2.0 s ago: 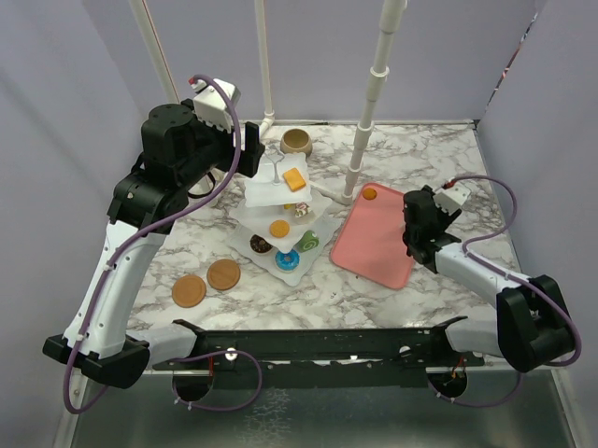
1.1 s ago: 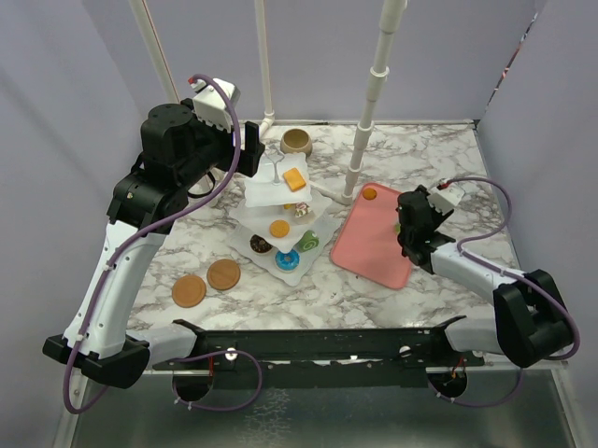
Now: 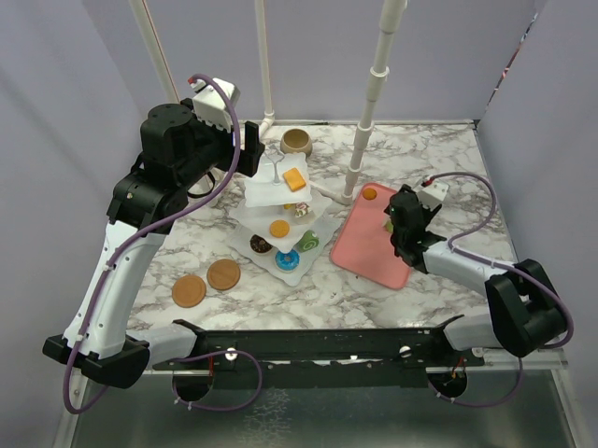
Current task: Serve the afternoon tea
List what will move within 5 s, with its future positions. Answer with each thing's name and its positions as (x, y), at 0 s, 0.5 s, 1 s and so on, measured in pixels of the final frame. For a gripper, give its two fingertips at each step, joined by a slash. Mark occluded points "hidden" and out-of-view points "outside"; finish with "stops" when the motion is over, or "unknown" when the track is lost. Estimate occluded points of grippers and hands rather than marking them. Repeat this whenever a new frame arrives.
metal tongs: (404, 213) (393, 206) (401, 191) (388, 184) (355, 183) (347, 184) (347, 190) (383, 180) (400, 193) (399, 203) (400, 207)
robot's left gripper: (225, 129)/(264, 145) (225, 129)/(264, 145) (224, 129)/(263, 145) (249, 128)/(283, 150) (316, 128)/(346, 152) (334, 131)/(361, 160) (344, 137)/(366, 171) (302, 109)/(335, 147) (265, 131)/(299, 165) (251, 144)/(285, 177) (248, 143)/(282, 178)
robot's right gripper: (399, 199)/(417, 209) (389, 201)/(407, 208) (395, 194)/(412, 200) (372, 168)/(386, 162) (338, 192)/(346, 180) (330, 194)/(337, 182) (326, 198)/(331, 185) (361, 185)/(376, 180) (387, 195)/(406, 197) (387, 205)/(407, 209) (388, 205)/(409, 210)

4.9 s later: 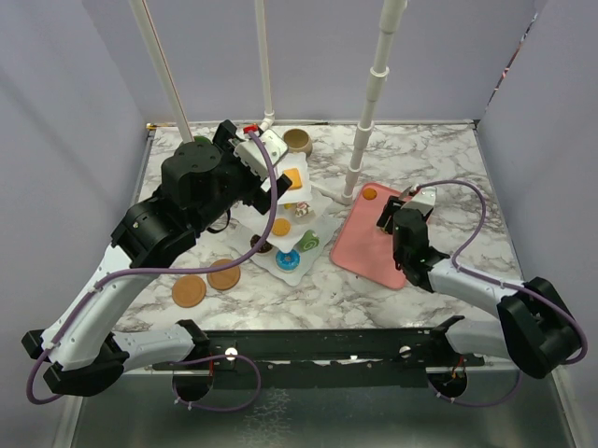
metal tongs: (400, 207) (400, 207) (401, 207) (405, 168) (347, 143) (305, 152) (289, 155) (284, 162) (285, 160) (311, 169) (358, 182)
green round cookie: (389, 226) hidden hidden hidden hidden hidden hidden hidden (260, 197) stops
robot's left gripper: (249, 144)/(283, 178) (247, 144)/(281, 179) (246, 142)/(280, 177) (245, 142)/(280, 176) (240, 139)/(280, 162) (200, 114)/(250, 130) (199, 122)/(247, 136) (200, 120)/(248, 136) (202, 118)/(250, 135) (200, 115)/(248, 132) (199, 112)/(247, 130)
robot's right gripper: (388, 206)/(408, 211) (391, 205)/(412, 211) (398, 209)/(407, 212) (399, 182)/(400, 182) (332, 133)/(334, 132) (285, 161)/(286, 160) (263, 166)/(264, 165) (260, 172)/(269, 163) (256, 173)/(269, 161) (277, 173)/(291, 160) (342, 190)/(355, 186)

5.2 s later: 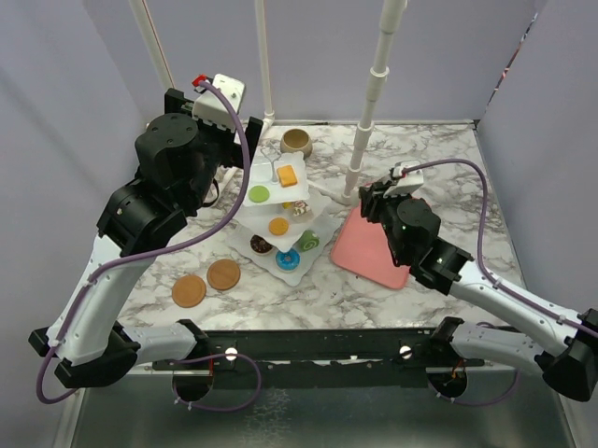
metal tongs: (376, 187) (386, 180) (386, 176) (383, 176) (382, 176) (381, 176) (388, 174) (399, 167) (337, 108) (307, 117) (300, 117)
robot's left gripper: (199, 111)/(248, 128) (202, 112)/(250, 132) (205, 113)/(252, 133) (207, 113)/(254, 133) (208, 113)/(255, 133) (208, 112)/(254, 132) (209, 113)/(255, 134) (213, 116)/(259, 136) (211, 116)/(257, 137) stops
robot's right gripper: (362, 187)/(375, 185) (382, 179)/(394, 181) (379, 183)/(393, 185) (372, 178)/(388, 181) (372, 180)/(388, 182) (372, 179)/(382, 180) (382, 179)/(389, 180) (380, 165)/(388, 165) (315, 115)/(322, 113) (285, 125)/(290, 123) (270, 130)/(275, 128)

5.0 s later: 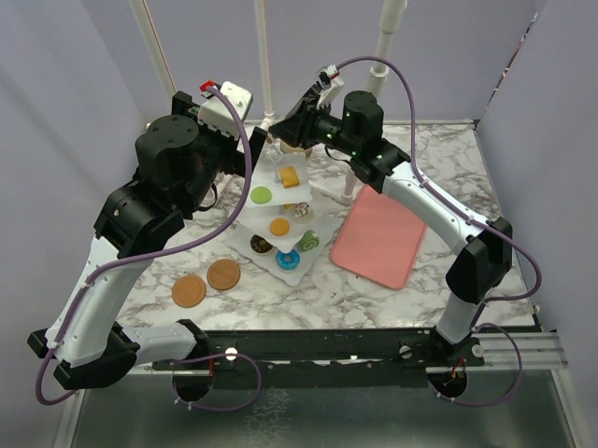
metal tongs: (299, 117) (299, 114) (324, 89) (378, 128) (392, 187) (392, 214) stops
robot's left gripper: (208, 116)/(254, 138) (208, 116)/(254, 138) (208, 116)/(254, 138) (210, 116)/(256, 138) (215, 116)/(259, 139) (215, 124)/(258, 148) (220, 131)/(260, 157) stops
robot's right gripper: (269, 130)/(275, 129) (266, 130)/(276, 127) (292, 93)/(305, 89) (359, 131)/(371, 130) (383, 198)/(391, 201) (379, 222)/(390, 226) (379, 212)/(407, 221) (361, 200)/(384, 207) (338, 227)/(356, 231) (340, 228)/(351, 230) (343, 228)/(347, 229)

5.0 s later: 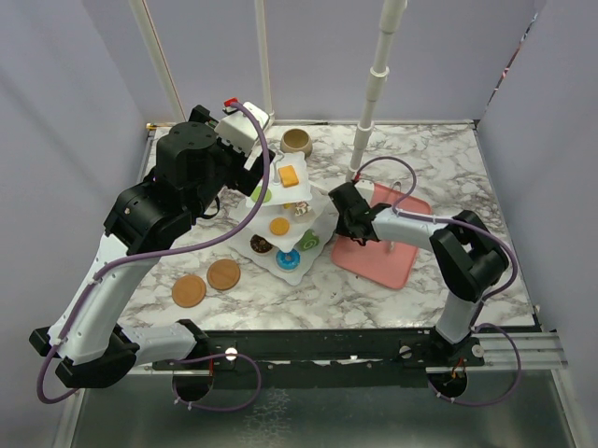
metal tongs: (392, 216) (410, 204) (428, 191) (443, 178) (448, 175) (448, 175) (448, 175) (448, 175) (448, 175) (448, 175) hidden
green round cookie: (262, 195) (262, 195) (262, 195) (262, 195) (262, 195) (262, 195) (262, 195) (262, 195) (268, 201) (286, 213) (321, 232)
orange round cookie: hidden hidden (261, 172) (261, 172) (261, 172) (261, 172) (261, 172) (261, 172) (266, 177) (285, 187) (324, 205)
pink tray: (381, 235) (405, 224) (427, 211) (443, 196) (448, 193) stops
white three-tier dessert stand: (283, 219) (283, 219) (283, 219) (283, 219) (283, 219) (283, 219) (283, 219) (283, 219) (289, 225) (304, 238) (339, 258)
robot's left gripper: (216, 134)/(257, 160) (219, 134)/(259, 161) (222, 135)/(262, 163) (224, 139)/(263, 166) (227, 146)/(265, 172) (198, 129)/(240, 152) (180, 134)/(221, 154) (180, 136)/(222, 156) (180, 136)/(222, 156) stops
robot's right gripper: (343, 228)/(347, 229) (370, 223)/(370, 223) (392, 213)/(392, 213) (408, 199)/(408, 199) (408, 184)/(425, 184) (336, 177)/(356, 159) (273, 170)/(286, 148) (265, 157)/(268, 152) (272, 157)/(272, 157) (297, 167)/(297, 167) (337, 189)/(337, 189)

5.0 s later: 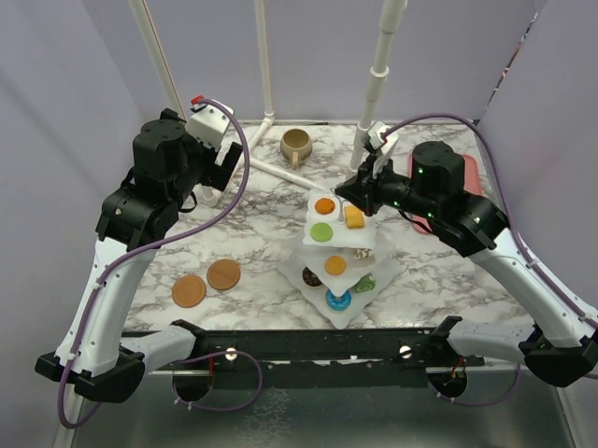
green round cookie: (321, 232) (345, 221) (357, 204) (368, 189) (374, 185) (368, 193) (358, 200) (356, 200) (357, 200) (357, 200) hidden
orange round cookie: (324, 205) (354, 198) (369, 183) (384, 171) (390, 167) (383, 172) (372, 180) (368, 178) (369, 179) hidden (369, 179)
white three-tier dessert stand: (339, 258) (361, 248) (371, 234) (382, 222) (387, 218) (383, 223) (372, 231) stops
robot's left gripper: (184, 137)/(226, 158) (190, 138)/(230, 160) (204, 146)/(240, 168) (210, 167)/(241, 191) (209, 170)/(239, 196) (206, 184)/(233, 212) (212, 182)/(237, 211) (209, 199)/(230, 229) (208, 241)/(219, 271) (215, 241)/(226, 270) (233, 231)/(243, 260)
robot's right gripper: (336, 189)/(336, 189) (369, 182)/(369, 182) (389, 166)/(389, 166) (398, 153)/(398, 153) (407, 144)/(407, 144) (394, 159)/(394, 158) (382, 166)/(382, 166) (373, 165)/(388, 158) (364, 153)/(391, 136) (299, 188)/(323, 164) (282, 200)/(306, 177)

